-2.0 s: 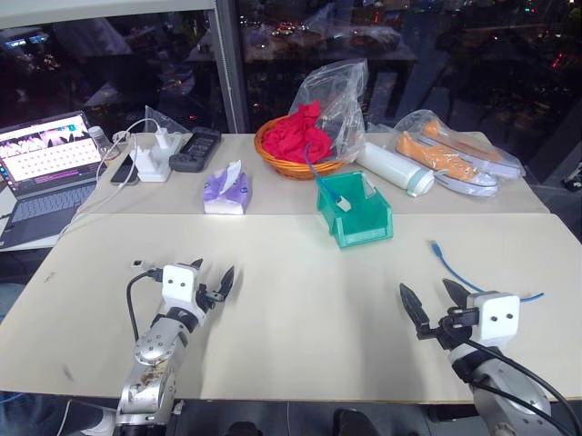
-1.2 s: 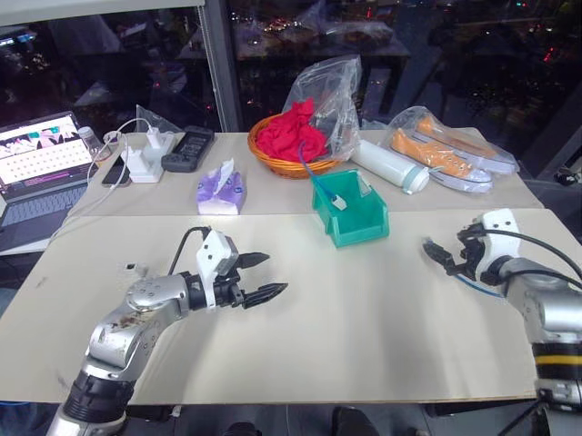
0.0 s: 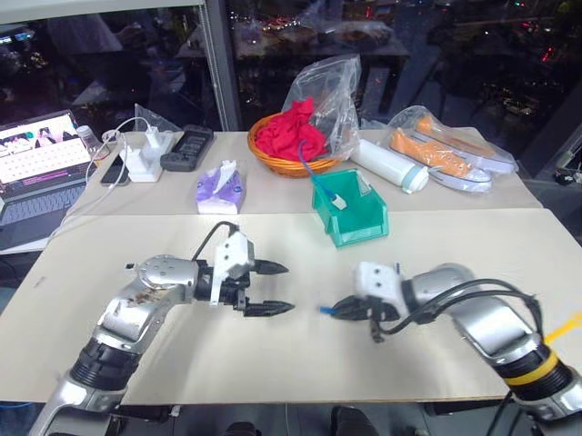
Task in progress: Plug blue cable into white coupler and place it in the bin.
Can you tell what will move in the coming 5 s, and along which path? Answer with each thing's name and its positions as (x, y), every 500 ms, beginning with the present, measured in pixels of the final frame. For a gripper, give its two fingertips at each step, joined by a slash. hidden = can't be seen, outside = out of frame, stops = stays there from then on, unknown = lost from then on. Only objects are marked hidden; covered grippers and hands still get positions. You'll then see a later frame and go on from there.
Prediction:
blue network cable: (373, 301) (374, 310) (374, 310) (376, 306) (383, 296) (391, 284) (397, 273) (399, 260) (401, 246) (380, 226) (349, 205)
left gripper: (289, 270)/(295, 306) (300, 291)/(303, 329) (320, 301)/(324, 334) (333, 307)/(337, 327) (344, 304)/(346, 313) (357, 291)/(359, 299) (357, 282)/(361, 291) (321, 272)/(332, 288) (285, 263)/(303, 285) (215, 270)/(246, 283) (148, 275)/(191, 276)
right gripper: (330, 314)/(333, 308) (336, 310)/(339, 277) (343, 312)/(358, 284) (350, 311)/(370, 293) (350, 303)/(369, 296) (351, 283)/(362, 278) (354, 268)/(360, 266) (359, 265)/(365, 263) (364, 262)/(370, 259) (348, 258)/(354, 253) (326, 258)/(329, 252)

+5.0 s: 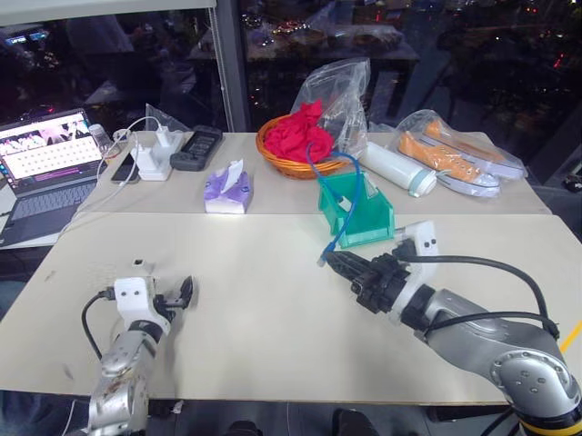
blue network cable: (349, 205) (360, 202) (356, 195) (352, 189) (357, 188) (383, 217) (372, 228) (361, 238) (355, 241) (341, 239) (345, 243)
small white coupler: (138, 268) (138, 268) (138, 268) (138, 268) (236, 263) (318, 291) (321, 292) (323, 293) (324, 292) (322, 292) (327, 296)
left gripper: (148, 275)/(191, 276) (139, 272)/(182, 272) (103, 287)/(149, 284) (128, 263)/(161, 266) (232, 261)/(241, 268) (315, 288)/(322, 299) (316, 289)/(325, 300) (318, 289)/(327, 300) (318, 289)/(328, 300) (316, 290)/(326, 301) (321, 294)/(332, 304)
right gripper: (326, 258)/(329, 252) (345, 260)/(348, 253) (340, 253)/(345, 247) (339, 251)/(344, 244) (346, 251)/(350, 244) (351, 263)/(356, 258) (343, 271)/(348, 266) (334, 279)/(339, 273) (330, 282)/(335, 275) (326, 282)/(331, 275) (328, 287)/(333, 282)

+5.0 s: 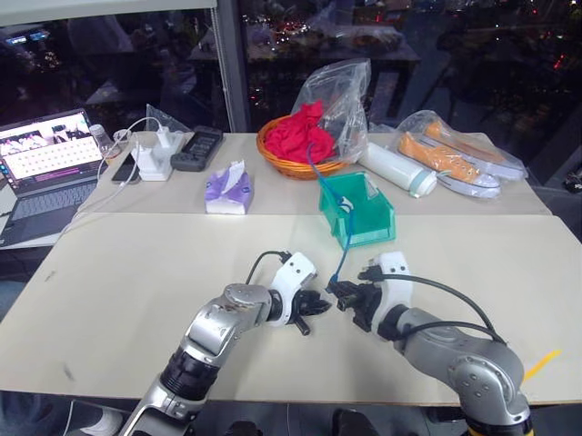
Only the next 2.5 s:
blue network cable: (345, 243) (343, 246) (339, 248) (364, 210) (366, 187) (369, 178)
small white coupler: (327, 296) (328, 298) (327, 299) (347, 264) (353, 235) (356, 223)
left gripper: (321, 294)/(332, 304) (320, 293)/(334, 308) (317, 289)/(336, 311) (287, 273)/(309, 298) (262, 251)/(286, 273) (245, 235)/(270, 256)
right gripper: (328, 287)/(333, 282) (330, 289)/(334, 283) (331, 289)/(335, 283) (357, 251)/(369, 242) (371, 222)/(394, 205) (389, 238)/(419, 218)

